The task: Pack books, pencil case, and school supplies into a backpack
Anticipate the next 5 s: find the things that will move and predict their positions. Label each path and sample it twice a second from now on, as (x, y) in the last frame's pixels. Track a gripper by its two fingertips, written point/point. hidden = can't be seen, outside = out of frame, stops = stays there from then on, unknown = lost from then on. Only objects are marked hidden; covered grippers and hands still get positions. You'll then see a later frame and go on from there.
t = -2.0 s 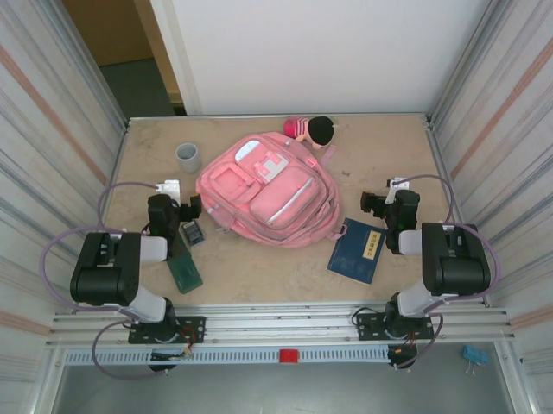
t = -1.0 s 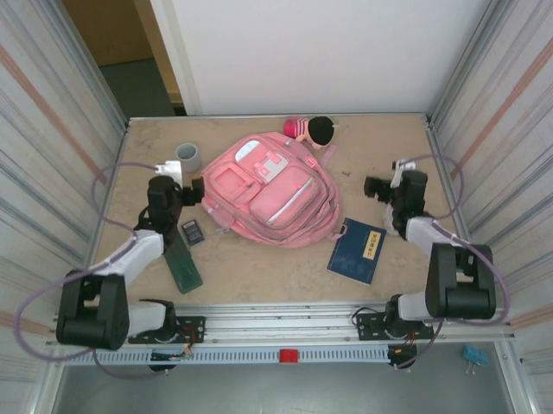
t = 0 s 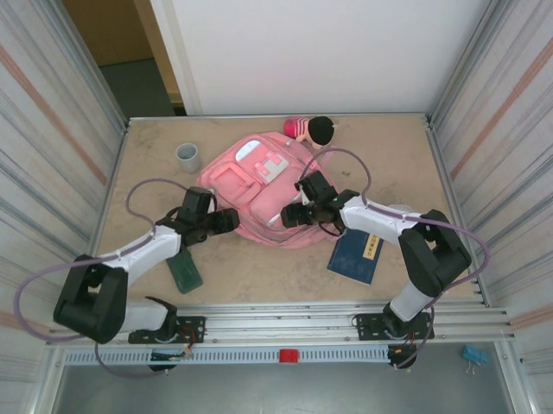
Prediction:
pink backpack: (270, 190) (277, 197) (278, 199) (271, 207) (266, 213) (266, 213) (265, 211) (260, 211) (254, 213) stops
plush doll with black hair and striped shirt: (310, 130) (329, 126) (333, 125) (331, 129) (329, 133) (329, 133) (329, 133) (327, 136) stops
robot's left gripper: (216, 221)/(235, 216) (216, 202)/(234, 197) (238, 208)/(254, 205) (223, 222)/(241, 218) (251, 205)/(266, 222) (275, 222)/(279, 250) (277, 231)/(277, 231) (259, 221)/(259, 222) (245, 208)/(245, 209) (244, 207)/(244, 208) (242, 204)/(242, 206)
robot's right gripper: (287, 216)/(310, 211) (262, 238)/(287, 233) (301, 209)/(324, 213) (274, 242)/(297, 241) (304, 207)/(325, 211) (309, 222)/(329, 226) (314, 222)/(333, 227) (318, 217)/(335, 222) (307, 210)/(319, 211) (312, 205)/(314, 205) (319, 206)/(319, 206)

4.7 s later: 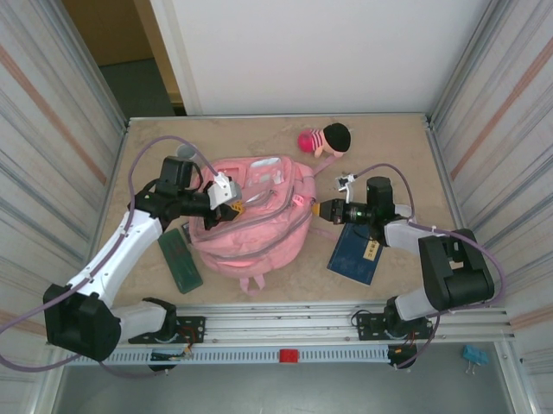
pink backpack: (253, 213) (254, 212) (259, 211) (263, 206) (266, 209) (264, 209) (259, 207) (254, 205) stops
robot's left gripper: (243, 206)/(243, 207) (242, 205)/(242, 206) (255, 201)/(255, 202) (262, 194)/(262, 195) (267, 201)/(267, 202) (265, 199)/(265, 200) (252, 211)/(265, 223) (257, 241)/(275, 245) (265, 236)/(279, 238) (270, 238)/(271, 238) (269, 238)/(269, 239)
robot's right gripper: (313, 206)/(314, 206) (319, 208)/(319, 208) (300, 223)/(301, 223) (277, 248)/(289, 239) (296, 211)/(311, 220) (291, 208)/(296, 214) (284, 208)/(285, 209) (276, 203)/(277, 204) (273, 204)/(274, 205) (275, 207)/(276, 208) (277, 208)/(279, 209)

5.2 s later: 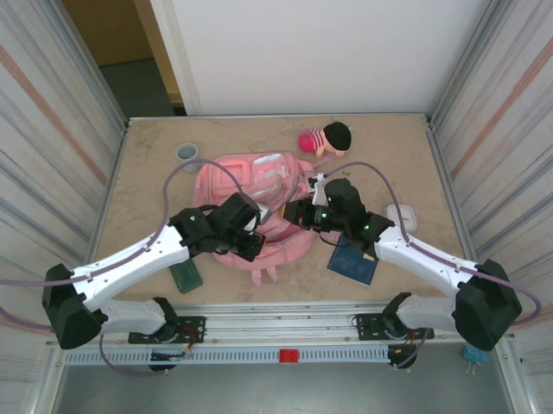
pink backpack: (256, 210) (270, 207) (282, 207) (286, 209) (294, 214) (297, 216) (295, 216) (295, 216) (294, 217) (291, 219) (291, 227)
robot's left gripper: (259, 243)/(259, 244) (238, 229)/(238, 229) (247, 233)/(248, 234) (258, 242)/(258, 242) (246, 236)/(246, 236) (243, 232)/(256, 239) (256, 242)/(270, 249) (272, 252)/(281, 257) (275, 250)/(277, 251) (247, 241)/(247, 241) (226, 229)/(226, 229)
robot's right gripper: (281, 208)/(282, 209) (296, 193)/(297, 193) (283, 206)/(292, 215) (290, 208)/(291, 208) (301, 208)/(303, 208) (300, 201)/(301, 201) (298, 202)/(299, 203) (296, 202)/(297, 203) (296, 201)/(297, 202) (299, 194)/(300, 194) (299, 187)/(300, 188)

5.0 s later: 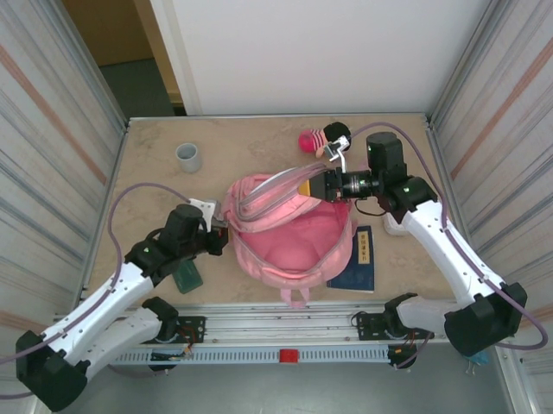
pink backpack: (291, 226) (294, 236) (271, 218) (261, 199) stops
blue book with yellow label: (350, 257) (347, 266) (348, 268) (347, 268) (347, 268) (348, 268) (348, 268) (347, 268) (345, 269) (341, 266) (338, 263)
robot's left gripper: (226, 229)/(226, 230) (216, 220)/(229, 221) (201, 199)/(220, 198) (204, 202)/(223, 200) (220, 211)/(236, 209) (290, 234)/(305, 236) (317, 258)/(331, 254) (323, 262)/(337, 258) (322, 261)/(337, 256) (323, 251)/(336, 246) (321, 249)/(333, 244)
robot's right gripper: (299, 187)/(300, 188) (298, 188)/(298, 188) (277, 180)/(278, 180) (261, 190)/(270, 190) (303, 218)/(325, 223) (344, 231)/(366, 241) (359, 247)/(375, 260) (361, 252)/(370, 261) (360, 254)/(367, 261) (354, 257)/(361, 263) (354, 260)/(360, 265)

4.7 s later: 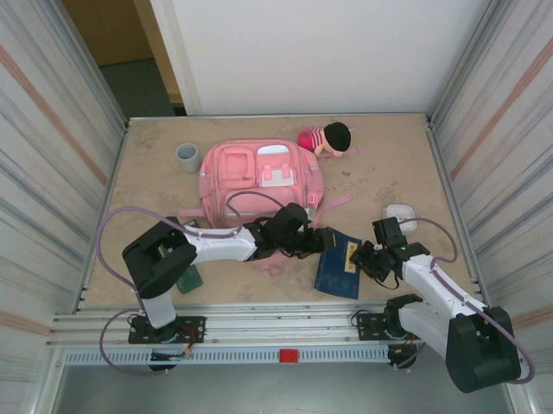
blue book with yellow label: (340, 263) (336, 262) (327, 260) (326, 260) (326, 260) (332, 261) (334, 261) (334, 260) (338, 254) (334, 236) (328, 216)
robot's left gripper: (323, 248)/(336, 244) (324, 246)/(335, 241) (317, 252)/(330, 248) (304, 251)/(320, 251) (303, 256)/(321, 261) (305, 261)/(321, 268) (304, 260)/(320, 265) (312, 260)/(327, 264) (317, 251)/(331, 252) (324, 253)/(336, 253) (317, 245)/(319, 245)
robot's right gripper: (354, 259)/(360, 264) (355, 260)/(360, 265) (346, 257)/(350, 262) (348, 259)/(352, 263) (345, 256)/(350, 260) (348, 263)/(358, 271) (350, 269)/(361, 277) (351, 269)/(354, 271) (349, 269)/(352, 271) (339, 262)/(341, 264) (339, 247)/(351, 256)

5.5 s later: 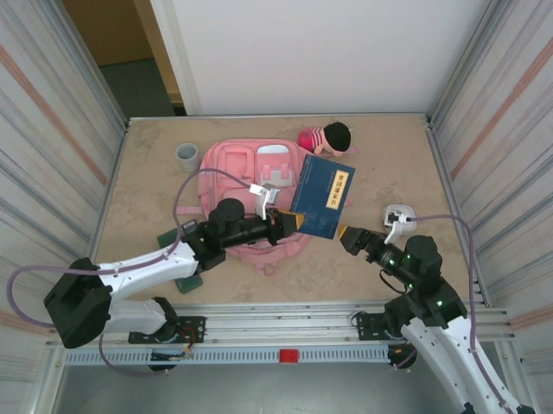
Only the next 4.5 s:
blue book with yellow label: (321, 196) (334, 189) (326, 194) (299, 227) (293, 232) (292, 216) (299, 202) (337, 184) (347, 189) (353, 200)
robot's left gripper: (301, 215)/(303, 216) (308, 207)/(308, 209) (284, 195)/(296, 212) (259, 195)/(271, 233) (269, 222)/(271, 236) (264, 215)/(265, 218) (266, 197)/(269, 210) (245, 200)/(257, 225) (253, 209)/(259, 236) (258, 210)/(258, 211)
robot's right gripper: (342, 224)/(358, 228) (333, 216)/(339, 213) (338, 220)/(339, 219) (325, 241)/(326, 239) (318, 241)/(319, 239) (317, 228)/(325, 208) (320, 212)/(320, 211) (350, 195)/(351, 195) (354, 203)/(355, 203) (362, 213)/(362, 214)

